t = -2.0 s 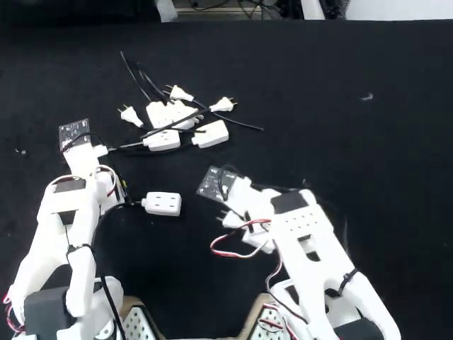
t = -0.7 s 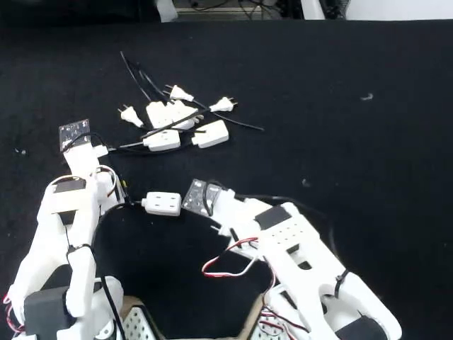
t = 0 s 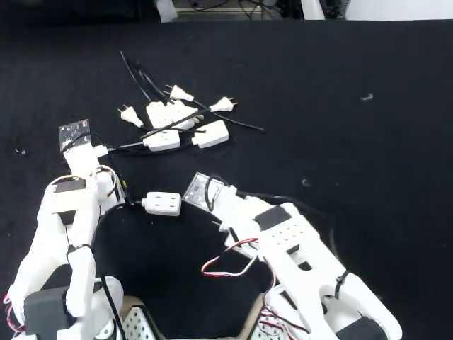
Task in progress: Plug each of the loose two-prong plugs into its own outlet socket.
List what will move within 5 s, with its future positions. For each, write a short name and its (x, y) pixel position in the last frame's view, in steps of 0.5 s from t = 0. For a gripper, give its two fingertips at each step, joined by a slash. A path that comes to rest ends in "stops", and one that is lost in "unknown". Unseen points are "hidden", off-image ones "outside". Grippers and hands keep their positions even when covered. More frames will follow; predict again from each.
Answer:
white two-prong plug with black cord: (227, 227) hidden hidden (180, 175) (170, 188) hidden (164, 183) stops
left gripper: (125, 197)/(116, 198) (125, 197)/(116, 198) (121, 194)/(111, 196) (117, 184)/(104, 188) (132, 171)/(108, 175) (151, 176)/(125, 176) (151, 179)/(126, 179) (153, 181)/(127, 181) (153, 184)/(128, 183) (156, 187)/(131, 186) (159, 190)/(134, 188)
right gripper: (228, 233)/(233, 222) (220, 228)/(226, 218) (199, 203)/(206, 194) (180, 182)/(188, 174) (170, 195)/(177, 187) (168, 195)/(176, 187) (165, 191)/(172, 183) stops

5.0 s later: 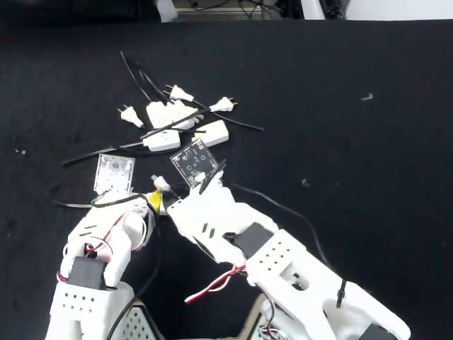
white outlet socket with black cord: (162, 203) (162, 203) (162, 203) (162, 203) (162, 203) (162, 203) (162, 203) (162, 203) (162, 203) (177, 209) (193, 213)
white two-prong plug with black cord: (161, 184) (174, 182) (186, 180) (181, 187) (172, 194) hidden hidden hidden hidden hidden hidden
left gripper: (159, 190)/(134, 188) (141, 183)/(116, 185) (123, 176)/(97, 183) (115, 173)/(89, 181) (115, 173)/(89, 181) (115, 173)/(89, 181) (130, 179)/(107, 184) (144, 187)/(128, 189) (145, 197)/(135, 198) (158, 204)/(149, 203) (168, 205)/(158, 204)
right gripper: (162, 192)/(170, 186) (173, 190)/(181, 183) (184, 187)/(193, 181) (179, 194)/(188, 187) (169, 199)/(179, 193) (178, 204)/(187, 198) (221, 213)/(231, 208) (242, 219)/(252, 214) (247, 229)/(257, 224) stops

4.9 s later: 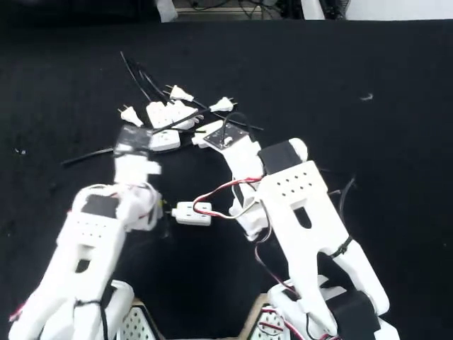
white outlet socket with black cord: (193, 213) (193, 213) (210, 217) (220, 220) (223, 221) (230, 226) (236, 229) stops
white two-prong plug with black cord: hidden hidden hidden hidden hidden hidden hidden (265, 228) (258, 223) (254, 227) (255, 231)
left gripper: (167, 205)/(157, 204) (172, 205)/(162, 204) (195, 224)/(186, 219) (204, 220)/(193, 214) (199, 201)/(184, 194) (207, 208)/(191, 198) (199, 204)/(180, 195) (156, 172)/(130, 171) stops
right gripper: (248, 231)/(258, 226) (256, 225)/(266, 220) (273, 225)/(283, 222) (282, 228)/(292, 226) (280, 230)/(291, 228) (280, 231)/(291, 229) (277, 231)/(287, 228) (261, 228)/(272, 225) (255, 224)/(265, 220) (251, 227)/(261, 223) (250, 231)/(260, 227)

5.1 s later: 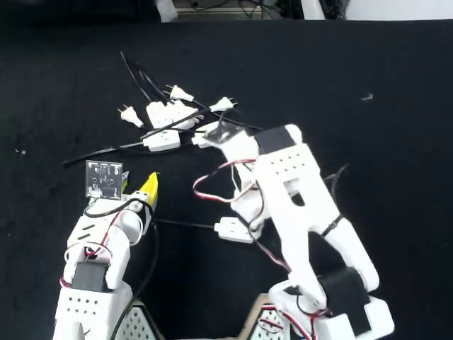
white outlet socket with black cord: (236, 229) (236, 229) (234, 215) (236, 209) (237, 206) stops
white two-prong plug with black cord: (255, 232) (251, 241) hidden hidden hidden hidden hidden (257, 189) stops
right gripper: (250, 232)/(260, 228) (246, 242)/(257, 237) (245, 229)/(256, 224) (256, 217)/(267, 212) (256, 202)/(266, 198) (255, 195)/(265, 190) (254, 193)/(264, 188) (253, 190)/(263, 185) stops

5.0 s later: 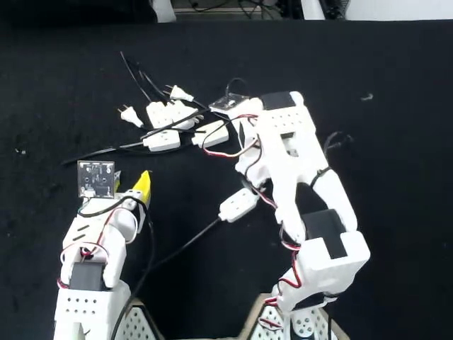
white outlet socket with black cord: (238, 205) (234, 206) (232, 208) (232, 208) (231, 207) (231, 207) (235, 211) (242, 217) stops
white two-prong plug with black cord: (255, 191) (245, 192) (242, 195) (241, 195) (240, 195) (239, 193) (248, 205) (266, 226) hidden (270, 230) hidden
left gripper: (147, 170)/(121, 171) (145, 170)/(119, 171) (135, 169)/(109, 172) (151, 176)/(124, 176) (160, 180)/(134, 178) stops
right gripper: (250, 191)/(260, 186) (240, 192)/(250, 187) (237, 196)/(247, 191) (235, 196)/(245, 191) (234, 196)/(244, 191) (234, 195)/(244, 190) (235, 196)/(248, 190) (236, 190)/(252, 180) (254, 222)/(269, 210) (268, 235)/(279, 222) (280, 228)/(291, 217)

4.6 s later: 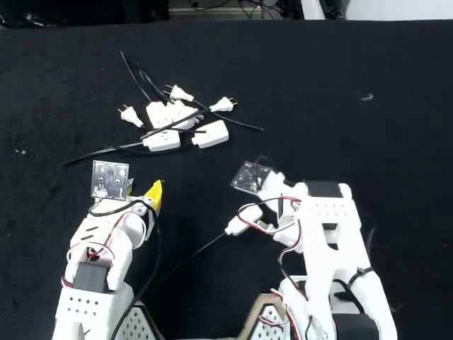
white outlet socket with black cord: (243, 218) (243, 218) (243, 218) (243, 218) (243, 218) (241, 216) (230, 206) (229, 207) (228, 209) hidden hidden
left gripper: (160, 180)/(134, 178) (160, 180)/(134, 178) (160, 180)/(134, 178) (160, 180)/(134, 178) (160, 180)/(134, 178) (160, 180)/(134, 178) (157, 179)/(131, 178) (143, 171)/(117, 175) (130, 164)/(103, 171) (130, 159)/(104, 166) (149, 173)/(123, 174)
right gripper: (270, 237)/(280, 222) (282, 226)/(293, 215) (282, 223)/(293, 213) (264, 231)/(274, 217) (250, 237)/(258, 220) (248, 229)/(257, 214) (239, 209)/(245, 198) (210, 205)/(218, 194) (182, 202)/(191, 191) (162, 213)/(170, 201) (158, 203)/(166, 192)

